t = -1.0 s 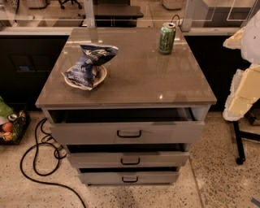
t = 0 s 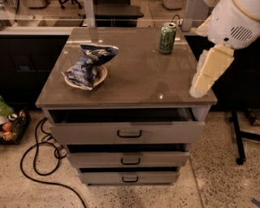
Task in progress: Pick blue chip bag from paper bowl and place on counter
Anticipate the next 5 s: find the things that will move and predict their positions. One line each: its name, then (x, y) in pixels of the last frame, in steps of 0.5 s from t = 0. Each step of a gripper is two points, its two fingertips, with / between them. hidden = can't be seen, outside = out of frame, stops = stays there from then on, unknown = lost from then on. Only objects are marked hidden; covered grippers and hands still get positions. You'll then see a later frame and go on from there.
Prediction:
robot gripper: (196, 95)/(197, 32) (177, 82)/(183, 24) (153, 73)/(162, 15) (148, 73)/(158, 15) (136, 71)/(144, 15) (123, 68)/(129, 15) (110, 66)/(115, 17) (105, 67)/(108, 19) (100, 71)/(103, 25) (95, 79)/(98, 36) (93, 79)/(96, 42)

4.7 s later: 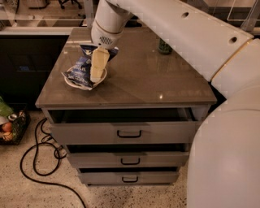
blue chip bag: (90, 65) (90, 65) (88, 67) (86, 68) (84, 69) (85, 65) (88, 56) (103, 49) (119, 41) (137, 46) (148, 50)
robot gripper: (95, 80)/(97, 38) (92, 79)/(95, 44) (92, 76)/(94, 52) (92, 72)/(94, 62) (92, 70)/(93, 65) (94, 67)/(94, 63) (97, 58)/(98, 54) (111, 51)/(112, 47) (125, 44)/(126, 40) (143, 49)/(143, 45) (153, 54)/(154, 51)

